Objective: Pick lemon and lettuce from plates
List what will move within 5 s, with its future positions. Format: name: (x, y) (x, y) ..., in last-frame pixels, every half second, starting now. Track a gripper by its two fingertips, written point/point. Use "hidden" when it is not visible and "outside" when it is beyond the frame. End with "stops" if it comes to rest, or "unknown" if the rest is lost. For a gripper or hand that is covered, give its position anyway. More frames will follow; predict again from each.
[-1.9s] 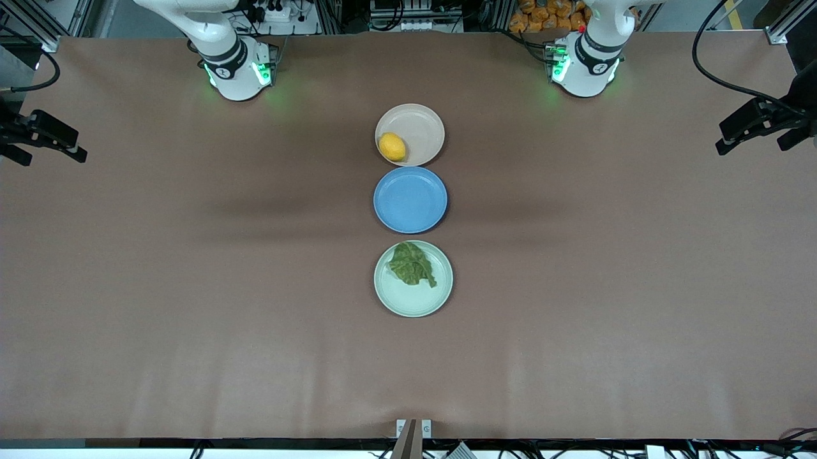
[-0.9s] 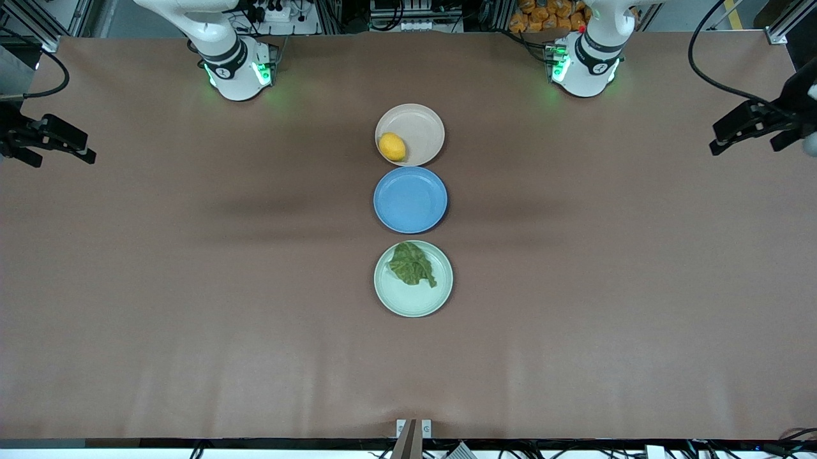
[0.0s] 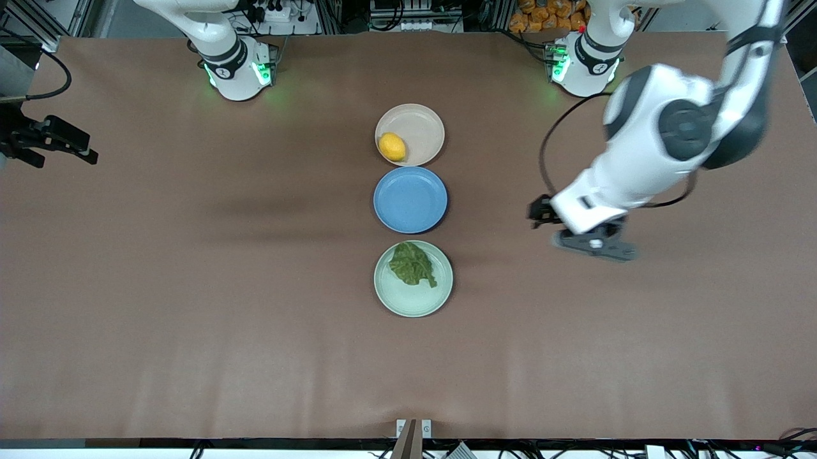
green lettuce leaf: (411, 264) (411, 264) (411, 264) (411, 264) (414, 267) (419, 272) (424, 278) (446, 282) (527, 283) (588, 276) (593, 277)
robot's left gripper: (536, 225)/(579, 235) (463, 244)/(501, 259) (429, 252)/(463, 269) (408, 247)/(438, 263) (403, 254)/(432, 268) (409, 265)/(428, 275) (420, 279)/(422, 280) (445, 285)/(447, 286) (528, 281)/(531, 282) (596, 278)/(598, 278) (593, 280)/(596, 280)
robot's right gripper: (46, 164)/(95, 159) (47, 164)/(96, 159) (49, 165)/(97, 160) (69, 174)/(115, 170) (84, 182)/(128, 178) (97, 185)/(141, 180) (139, 184)/(177, 177) (173, 180)/(211, 174) (214, 176)/(251, 170) (289, 155)/(326, 146) (358, 126)/(393, 117)

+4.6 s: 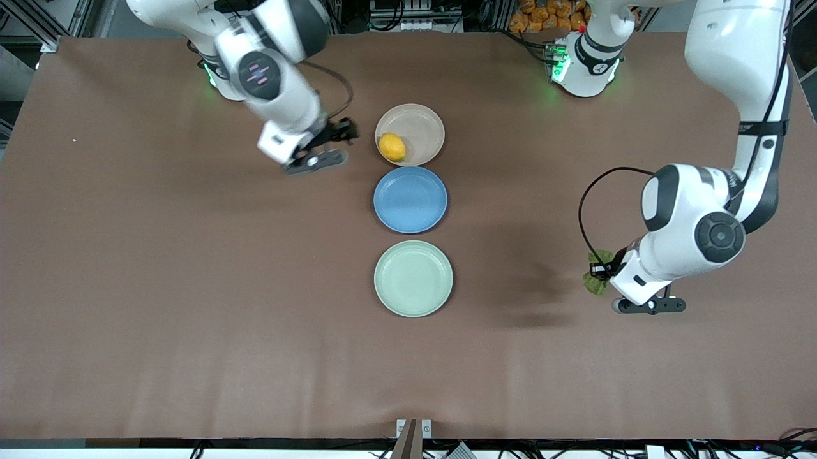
yellow lemon: (393, 147) (393, 147) (393, 147) (393, 147) (394, 148) (396, 150) (382, 166) (348, 198) (290, 236) (227, 264) (211, 268)
green lettuce leaf: (600, 273) (591, 279) (582, 284) stops
robot's left gripper: (601, 276)/(603, 276) (591, 282)/(593, 282) (583, 286)/(601, 285) (589, 292)/(624, 289) (615, 288)/(655, 285) (664, 258)/(711, 253) (692, 213)/(744, 208) (700, 193)/(753, 189) (704, 176)/(758, 172) stops
robot's right gripper: (311, 148)/(347, 139) (370, 121)/(404, 112) (391, 123)/(422, 115) (384, 136)/(413, 129) (378, 146)/(406, 139) (384, 147)/(406, 143) (382, 154)/(406, 152) (350, 186)/(376, 185) (276, 232)/(303, 233) (213, 262)/(239, 262) (192, 272)/(219, 269)

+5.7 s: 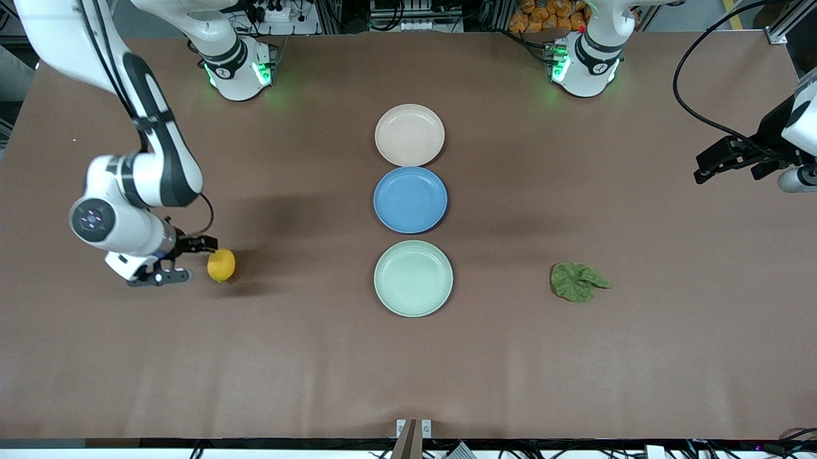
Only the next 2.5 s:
robot's left gripper: (699, 179)/(752, 175) (701, 182)/(753, 177) (702, 184)/(754, 179) (702, 183)/(754, 178) (703, 177)/(756, 172) (707, 166)/(761, 161)
robot's right gripper: (177, 254)/(213, 249) (150, 215)/(189, 210) (102, 187)/(149, 181) (57, 175)/(110, 169) (50, 177)/(101, 169) (43, 178)/(95, 168)

